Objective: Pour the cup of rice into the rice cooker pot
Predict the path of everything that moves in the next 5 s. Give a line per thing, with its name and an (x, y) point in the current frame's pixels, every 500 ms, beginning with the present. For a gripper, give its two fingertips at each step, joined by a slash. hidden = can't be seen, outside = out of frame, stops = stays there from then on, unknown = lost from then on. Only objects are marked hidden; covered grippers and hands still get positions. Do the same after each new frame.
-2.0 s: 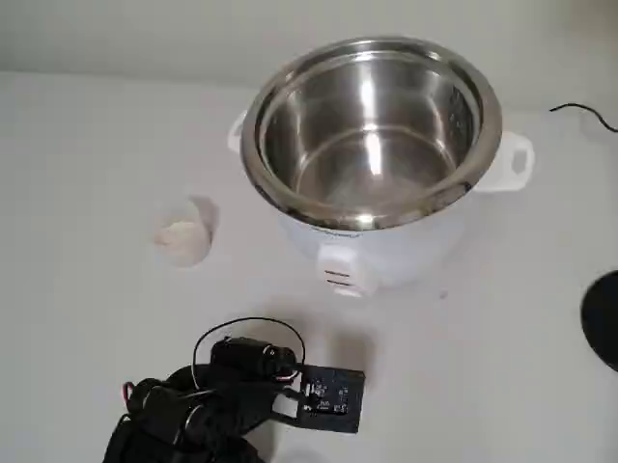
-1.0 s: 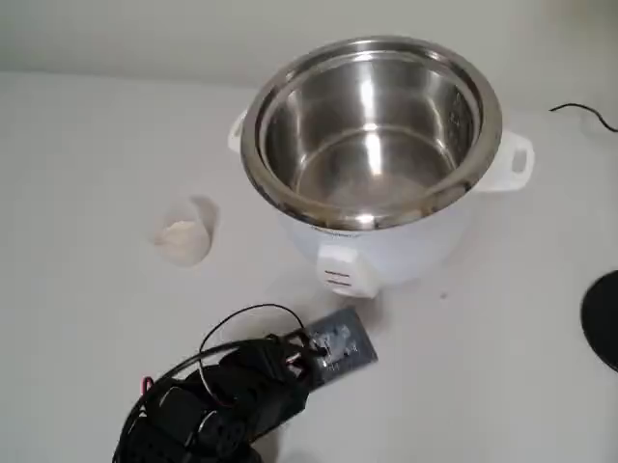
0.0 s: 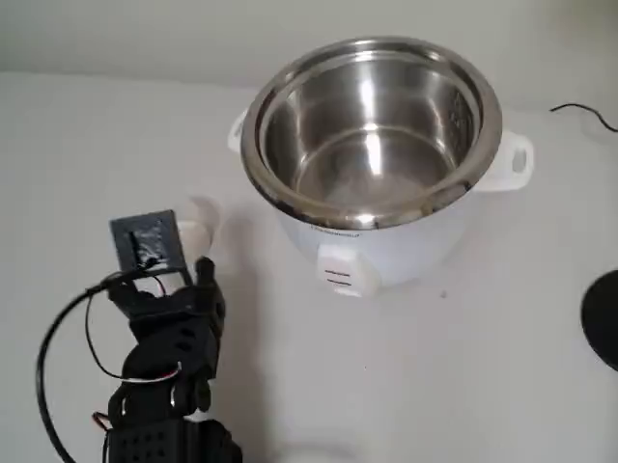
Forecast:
translucent plastic cup: (181, 232) (181, 232) (181, 232) (181, 232) (181, 232) (185, 222) (193, 210) (193, 193) (176, 146) (197, 90) (246, 38)
white rice: (182, 242) (182, 242) (182, 242) (182, 242) (182, 242) (188, 233) (195, 222) (194, 204) (178, 160) (198, 105) (246, 53)
black robot gripper: (205, 259)/(112, 280) (211, 246)/(123, 274) (218, 232)/(134, 269) (225, 219)/(145, 263) (220, 207)/(143, 251) (221, 204)/(156, 236) (224, 203)/(167, 226) (224, 186)/(166, 209) (213, 142)/(148, 165) (236, 90)/(163, 102) (285, 39)/(205, 35)

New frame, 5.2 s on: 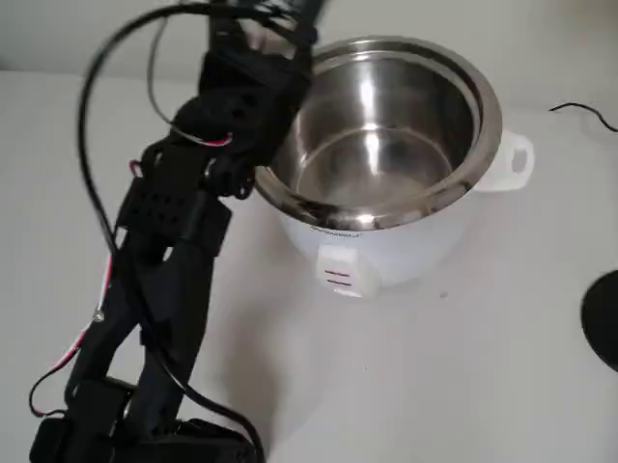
translucent plastic cup: (266, 17) (290, 25) (314, 33) (339, 41) (336, 34) (223, 31) (160, 77) (177, 150) (194, 222) (196, 234) (194, 231)
white rice: (266, 32) (305, 73) (343, 113) (382, 154) (383, 168) stops
black robot gripper: (305, 19)/(222, 8) (315, 43)/(266, 6) (324, 67)/(310, 5) (333, 91)/(354, 3) (329, 83)/(335, 2) (243, 69)/(188, 9) (196, 100)/(114, 66) (212, 162)/(138, 153) (229, 223)/(162, 239) (243, 241)/(172, 266) (250, 242)/(170, 262)

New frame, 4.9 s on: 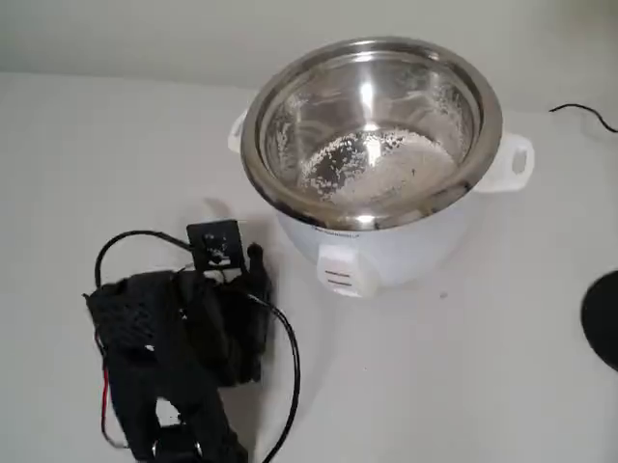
black robot gripper: (255, 246)/(177, 275) (233, 227)/(142, 212) (263, 294)/(249, 278) (298, 384)/(298, 372) (301, 387)/(302, 374) (296, 380)/(295, 367) stops

